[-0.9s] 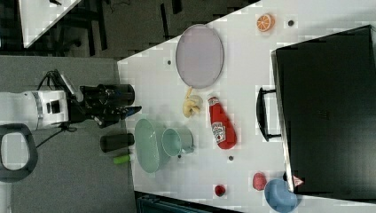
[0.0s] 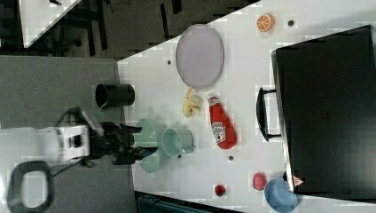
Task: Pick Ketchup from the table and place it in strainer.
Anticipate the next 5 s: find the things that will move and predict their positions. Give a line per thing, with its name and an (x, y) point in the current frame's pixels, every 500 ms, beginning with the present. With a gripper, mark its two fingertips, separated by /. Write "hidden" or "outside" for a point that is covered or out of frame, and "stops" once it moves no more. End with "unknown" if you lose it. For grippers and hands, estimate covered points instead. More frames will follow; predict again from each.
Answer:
red ketchup bottle: (222, 124) (222, 124) (222, 124) (222, 124) (222, 124) (217, 125) (203, 129) (172, 129) (136, 128) (136, 141) (136, 153)
black two-finger gripper: (157, 149)/(142, 129) (177, 138)/(165, 128) (197, 128)/(189, 126) (217, 124)/(209, 123) (221, 122)/(215, 121) (219, 121)/(213, 121) (204, 125)/(198, 123) (172, 125)/(166, 123) (136, 125)/(130, 124) (137, 140)/(132, 139) (138, 154)/(133, 154)

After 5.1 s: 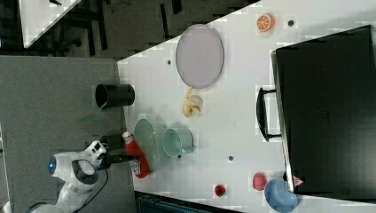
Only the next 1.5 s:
red ketchup bottle: (136, 157) (143, 154) (149, 151) (153, 150)
black two-finger gripper: (139, 158)/(134, 157) (132, 139)/(123, 135) (124, 121)/(112, 113) (120, 111)/(106, 101)

